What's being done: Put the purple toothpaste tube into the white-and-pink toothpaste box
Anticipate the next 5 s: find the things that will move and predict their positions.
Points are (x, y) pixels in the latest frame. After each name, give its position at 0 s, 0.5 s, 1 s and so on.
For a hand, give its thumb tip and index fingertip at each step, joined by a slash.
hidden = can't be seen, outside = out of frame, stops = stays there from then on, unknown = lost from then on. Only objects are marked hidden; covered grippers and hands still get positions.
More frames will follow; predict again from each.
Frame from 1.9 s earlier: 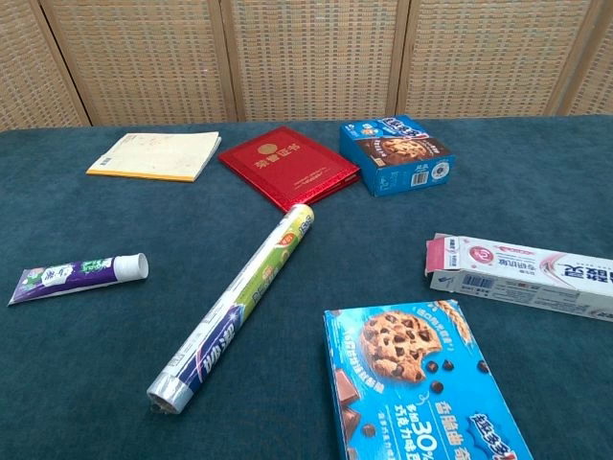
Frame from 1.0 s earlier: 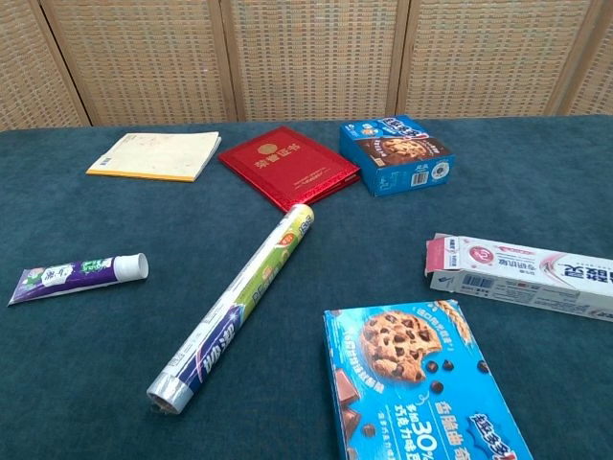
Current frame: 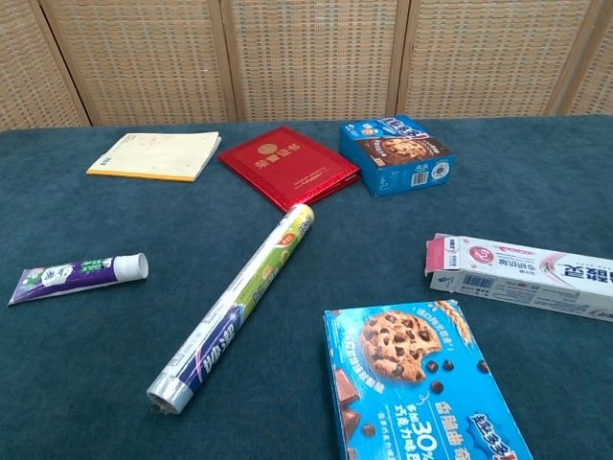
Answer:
purple toothpaste tube: (79, 277) (79, 277) (79, 277) (79, 277) (78, 280) (72, 271) (60, 239) (62, 233) (53, 226) (43, 216) (39, 199)
left robot hand: outside (0, 264)/(6, 206) (12, 277)/(28, 221) (43, 297)/(61, 244) (56, 301)/(61, 260) (64, 291)/(47, 265) (61, 257)/(10, 245) (60, 251)/(5, 238) (46, 244)/(1, 227) (34, 235)/(0, 214) (30, 218)/(0, 196)

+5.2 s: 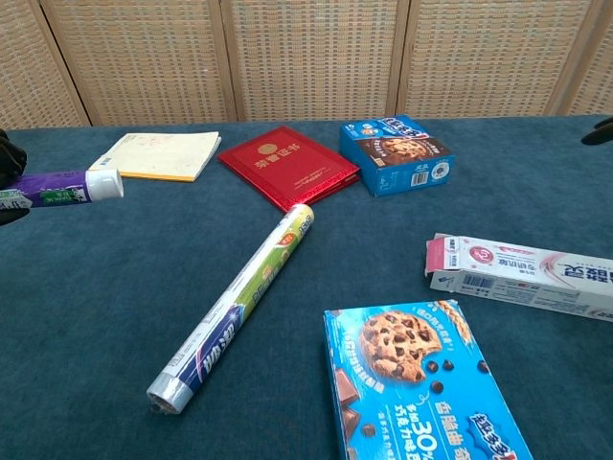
purple toothpaste tube: (40, 191) (42, 191) (38, 189) (37, 186) (38, 184) (38, 183) (45, 180) (61, 178) (87, 182) (110, 175) (133, 185)
white-and-pink toothpaste box: (530, 276) (530, 276) (530, 276) (530, 276) (530, 276) (527, 270) (504, 253) (463, 232) (439, 214) (420, 218) (407, 210)
left robot hand: (30, 210)/(0, 188) (31, 210)/(0, 188) (28, 207)/(0, 185) (26, 204)/(0, 182) (27, 203)/(0, 181) (27, 202)/(0, 180) (33, 200)/(0, 176) (49, 198)/(0, 172) (75, 203)/(4, 174) (99, 198)/(21, 167) (123, 208)/(51, 176)
right robot hand: (611, 254)/(582, 141) (553, 289)/(497, 180) (512, 302)/(468, 202) (512, 303)/(473, 209) (524, 305)/(488, 215) (521, 295)/(500, 234) (494, 272)/(488, 221) (455, 251)/(450, 198) (433, 234)/(428, 179) (415, 238)/(411, 181) (403, 231)/(398, 172)

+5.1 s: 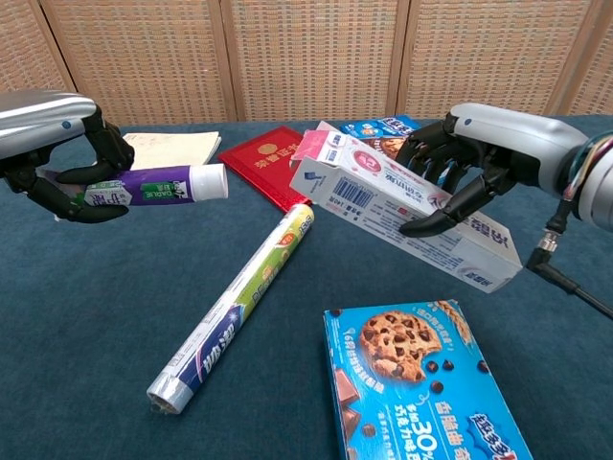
purple toothpaste tube: (138, 187) (159, 179) (166, 184) (162, 195) (172, 194) (197, 192) (207, 197) (208, 192) (220, 183) (230, 168) (226, 155)
white-and-pink toothpaste box: (404, 208) (397, 222) (382, 231) (376, 229) (371, 229) (366, 236) (358, 241) (351, 244) (344, 241) (333, 210) (332, 210)
left robot hand: (128, 210)/(57, 178) (149, 201)/(78, 171) (155, 207)/(83, 173) (152, 218)/(79, 182) (161, 218)/(89, 181) (186, 217)/(115, 179) (198, 221)/(128, 178) (203, 211)/(135, 160) (219, 200)/(149, 137) (224, 186)/(157, 114) (220, 170)/(145, 96)
right robot hand: (400, 229)/(396, 171) (394, 244)/(388, 185) (380, 253)/(374, 191) (375, 251)/(369, 189) (370, 253)/(364, 189) (366, 261)/(359, 195) (358, 271)/(350, 201) (352, 276)/(342, 204) (348, 275)/(336, 202) (338, 248)/(328, 174) (337, 247)/(327, 174)

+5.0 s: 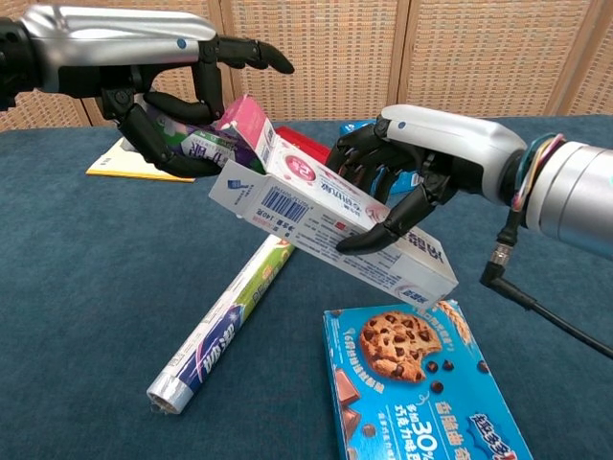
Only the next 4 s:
purple toothpaste tube: (226, 155) (237, 161) (265, 146) hidden hidden hidden hidden hidden hidden
white-and-pink toothpaste box: (332, 210) (343, 211) (366, 187) (419, 134) (478, 131) (531, 182) (568, 243) (572, 278) (569, 285)
left robot hand: (220, 170)/(145, 96) (210, 175)/(200, 117) (193, 155)/(229, 50) (149, 142)/(188, 0) (114, 149)/(139, 0) (84, 169)/(129, 12) (44, 206)/(110, 57) (11, 227)/(69, 86) outside
right robot hand: (337, 247)/(327, 174) (345, 243)/(335, 174) (365, 213)/(362, 152) (414, 153)/(425, 100) (470, 148)/(480, 92) (523, 204)/(517, 148) (562, 265)/(545, 211) (582, 297)/(548, 217) (602, 280)/(561, 177)

